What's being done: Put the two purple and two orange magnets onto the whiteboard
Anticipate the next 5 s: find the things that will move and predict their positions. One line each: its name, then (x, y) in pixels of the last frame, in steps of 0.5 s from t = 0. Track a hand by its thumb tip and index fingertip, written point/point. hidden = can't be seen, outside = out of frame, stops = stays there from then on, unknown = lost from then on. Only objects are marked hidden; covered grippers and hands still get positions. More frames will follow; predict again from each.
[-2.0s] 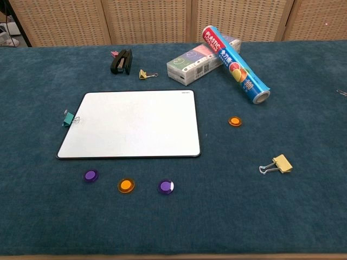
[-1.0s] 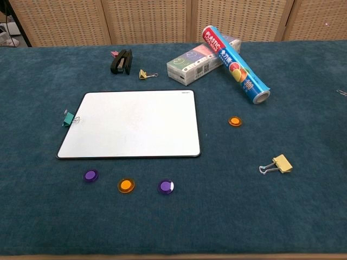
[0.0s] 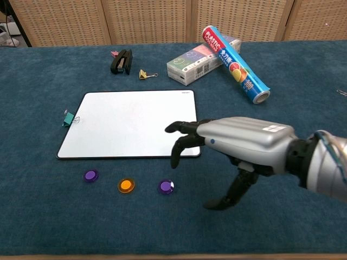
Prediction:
purple magnet: (166, 187) (166, 187) (166, 187) (166, 187) (166, 187) (166, 189) (165, 185) (164, 164) (169, 142) stops
right robot hand: (205, 205)/(174, 166) (159, 205)/(134, 172) (171, 191)/(148, 162) (179, 199)/(158, 173) (180, 197)/(163, 176) (177, 197)/(164, 180) (172, 190)/(163, 176) (171, 169)/(163, 156) (175, 147)/(170, 135) (178, 140)/(167, 124) (209, 120)/(192, 100)

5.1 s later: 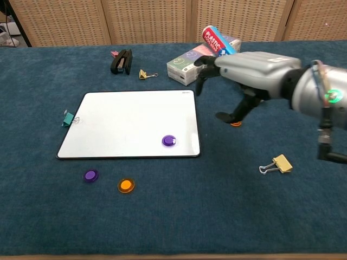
purple magnet: (91, 175) (91, 175) (91, 175) (91, 175) (91, 175) (91, 175) (91, 175) (91, 175) (94, 164) (103, 145) (120, 135)
left robot hand: outside outside (11, 157)/(33, 118) (43, 173)/(74, 145) (65, 179)/(90, 158) (77, 182)/(96, 163) (82, 184)/(100, 166) (85, 183)/(99, 169) (89, 173)/(101, 158) (99, 154)/(110, 139) (117, 143)/(126, 129)
right robot hand: (217, 115)/(198, 94) (290, 116)/(265, 92) outside outside outside outside outside outside outside outside outside

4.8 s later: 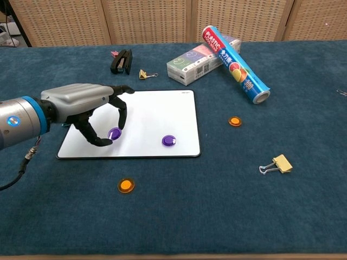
purple magnet: (114, 134) (127, 136) (130, 139) stops
left robot hand: (111, 142)/(121, 128) (125, 144)/(133, 130) (123, 135)/(141, 108) (40, 102)/(63, 30) outside outside outside outside outside outside outside
right robot hand: outside outside outside outside (284, 115)/(259, 93) (255, 117)/(236, 99) (241, 122)/(226, 108) (238, 124)/(225, 112) (236, 127)/(223, 115) (238, 128)/(225, 115) (242, 126)/(230, 115)

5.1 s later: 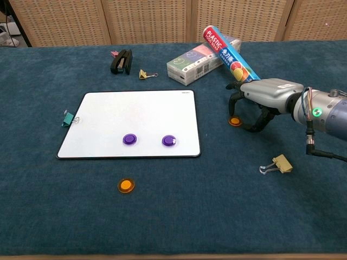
orange magnet: (235, 121) (235, 121) (234, 122) (229, 119) (207, 112) (189, 116) (182, 119) (181, 123) stops
right robot hand: (242, 126)/(232, 115) (241, 127)/(232, 116) (240, 127)/(230, 117) (234, 124)/(225, 114) (213, 118)/(204, 108) (194, 122)/(186, 112) (187, 125)/(179, 114) (184, 128)/(175, 115) (185, 119)/(175, 105) (267, 90)/(251, 73) (346, 95)/(328, 68)

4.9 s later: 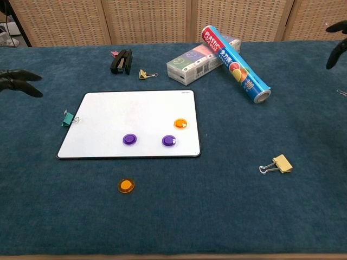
orange magnet: (126, 185) (126, 185) (126, 185) (126, 185) (126, 185) (126, 185) (126, 185) (126, 185) (126, 183) (125, 178) (129, 134)
left robot hand: (0, 160)/(41, 96) (27, 187)/(78, 136) (64, 192)/(101, 156) (95, 198)/(126, 170) (109, 197)/(137, 172) (114, 197)/(139, 175) (117, 198)/(139, 178) (120, 196)/(137, 180) (121, 192)/(135, 179) (120, 186)/(134, 173) (125, 143)/(138, 131)

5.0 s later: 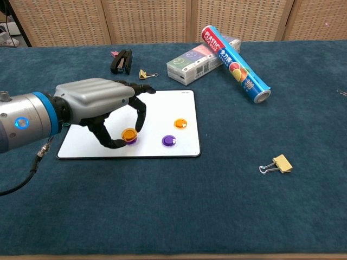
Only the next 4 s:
orange magnet: (129, 134) (139, 113) (151, 115) (150, 114) (150, 118) stops
left robot hand: (125, 143)/(138, 131) (135, 120)/(146, 110) (149, 122)/(158, 112) (147, 121)/(156, 111) (147, 125)/(156, 114) (145, 119)/(160, 104) (83, 94)/(101, 49) (45, 80)/(66, 17) outside

